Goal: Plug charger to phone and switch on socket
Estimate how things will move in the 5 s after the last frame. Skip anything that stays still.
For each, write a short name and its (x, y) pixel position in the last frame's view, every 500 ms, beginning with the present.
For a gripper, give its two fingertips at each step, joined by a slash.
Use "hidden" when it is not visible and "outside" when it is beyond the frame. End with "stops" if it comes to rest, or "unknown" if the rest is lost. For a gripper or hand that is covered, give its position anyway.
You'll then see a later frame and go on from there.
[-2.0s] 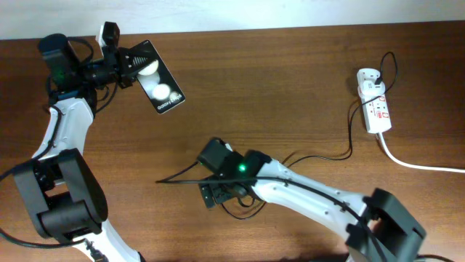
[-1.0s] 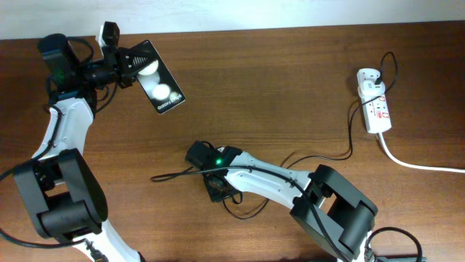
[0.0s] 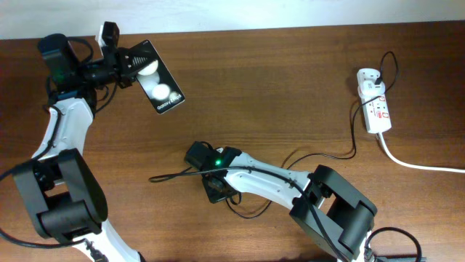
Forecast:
black Galaxy phone: (155, 76) (141, 76) (150, 75) (156, 71) (162, 68) (166, 69) (168, 69) (161, 64) stops
black charger cable: (318, 154) (314, 149) (296, 125) (294, 123) (292, 121) (292, 121) (292, 121) (290, 119) stops
robot's left gripper: (155, 58)/(155, 57) (140, 58)/(139, 58) (149, 57)/(149, 56) (163, 41)/(162, 41) (164, 46)/(164, 46) (168, 50)/(167, 49) (169, 49)/(169, 48) (166, 44)/(166, 44) (154, 41)/(154, 41) (155, 44)/(155, 43) (161, 44)/(160, 43)
robot's right gripper: (223, 191)/(223, 191) (212, 173)/(212, 173) (195, 142)/(195, 142) (188, 124)/(188, 124) (186, 118)/(186, 118) (186, 117)/(186, 117) (186, 117)/(186, 117) (186, 115)/(186, 115) (181, 107)/(181, 107) stops

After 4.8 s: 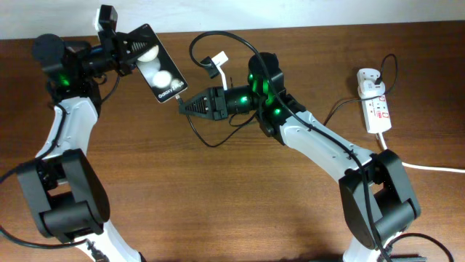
robot's left gripper: (157, 44)/(157, 43) (161, 44)/(161, 43) (161, 45)/(161, 44) (161, 45)/(161, 44) (161, 45)/(161, 45) (161, 45)/(161, 45) (160, 45)/(160, 44) (164, 44)/(164, 44) (165, 45)/(165, 44) (177, 50)/(177, 50) (153, 49)/(153, 48)
robot's right gripper: (181, 109)/(181, 109) (181, 111)/(181, 111) (181, 112)/(181, 112) (181, 111)/(181, 111) (181, 112)/(181, 112) (182, 111)/(182, 111) (184, 110)/(184, 110) (184, 110)/(184, 110) (184, 109)/(184, 109) (182, 104)/(185, 104) (207, 85)/(217, 94)

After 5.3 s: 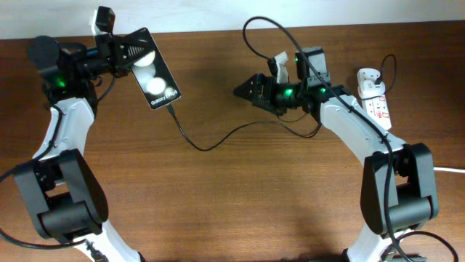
black Galaxy phone: (151, 68) (186, 79) (191, 89) (193, 116) (187, 130) (183, 134) stops
black charger cable: (289, 130) (299, 137) (301, 138) (299, 136) (296, 132) (294, 135) stops
robot's left gripper: (153, 49)/(153, 48) (193, 64)/(193, 64) (194, 64)/(194, 64) (192, 103)/(192, 102) (187, 117)/(188, 116) (182, 124)/(193, 111) (171, 131)/(191, 112) (160, 138)/(183, 119) (148, 103)/(183, 101) stops
robot's right gripper: (235, 92)/(253, 102) (249, 95)/(276, 98) (250, 95)/(277, 99) (250, 95)/(277, 99) (250, 95)/(277, 99) (250, 95)/(277, 99) (250, 95)/(277, 99) (250, 95)/(277, 99) (251, 99)/(278, 103) (352, 70)/(373, 85) (385, 77)/(408, 93)

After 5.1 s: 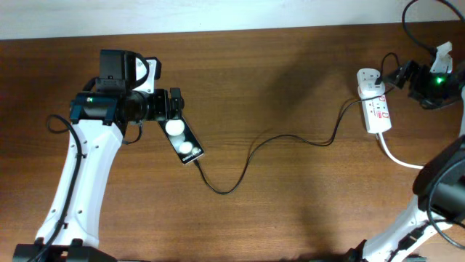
robot's right gripper: (386, 78)/(409, 93) (379, 84)/(402, 96) (361, 82)/(384, 92) (359, 85)/(382, 94) (358, 86)/(381, 96) (358, 86)/(380, 96) (357, 86)/(379, 96) (356, 87)/(378, 100) (367, 93)/(390, 109) (399, 82)/(434, 97) (385, 82)/(424, 93)

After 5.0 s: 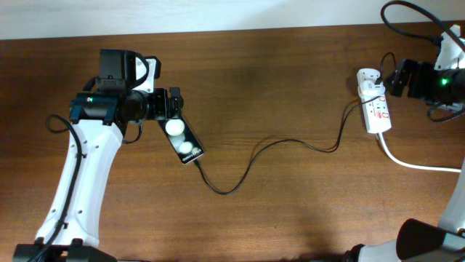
robot's left gripper: (146, 103)/(182, 102) (146, 103)/(182, 102) (128, 130)/(168, 132) (110, 160)/(151, 157) (121, 164)/(161, 166) stops
robot's right gripper: (385, 82)/(424, 93) (385, 82)/(424, 93) (386, 81)/(425, 92) (386, 81)/(425, 92) (386, 81)/(425, 92) (386, 81)/(425, 92) (369, 52)/(413, 51) (321, 137)/(361, 127) (322, 157)/(360, 150) (324, 159)/(362, 154) (324, 159)/(362, 154)

